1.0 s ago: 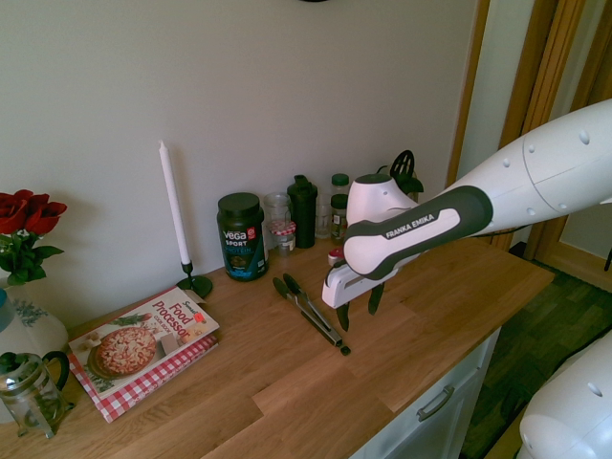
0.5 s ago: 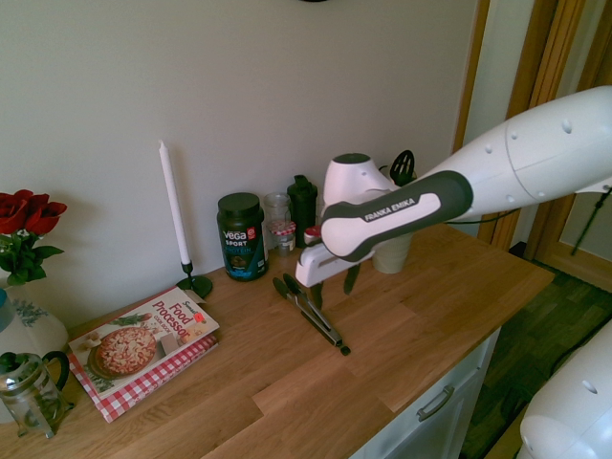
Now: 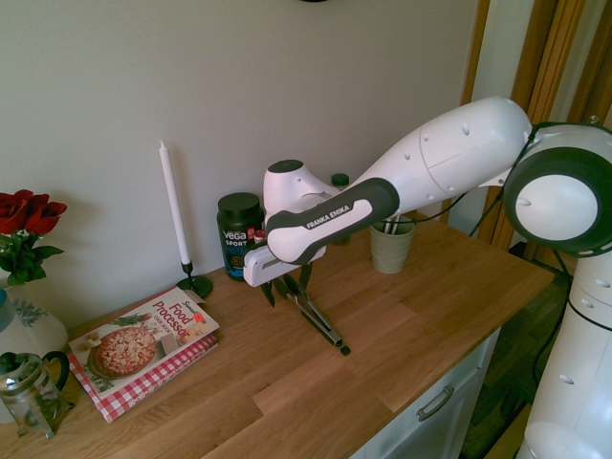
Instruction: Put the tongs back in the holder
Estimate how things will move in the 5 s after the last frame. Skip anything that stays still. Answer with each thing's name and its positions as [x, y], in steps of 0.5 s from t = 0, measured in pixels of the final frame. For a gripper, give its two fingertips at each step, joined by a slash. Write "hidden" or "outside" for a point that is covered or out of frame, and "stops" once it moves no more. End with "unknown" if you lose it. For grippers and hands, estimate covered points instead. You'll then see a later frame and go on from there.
metal tongs with black tips: [309, 312] [309, 313] [310, 314] [308, 314] [301, 312] [331, 243] [361, 175] [379, 165] [382, 196] [384, 209] [384, 211]
robot gripper: [274, 306]/[302, 292] [277, 309]/[300, 297] [281, 312]/[297, 303] [284, 311]/[294, 305] [285, 302]/[291, 299] [319, 231]/[326, 228] [353, 160]/[362, 157] [373, 148]/[382, 145] [374, 178]/[383, 174] [368, 193]/[381, 189] [359, 199]/[378, 194]

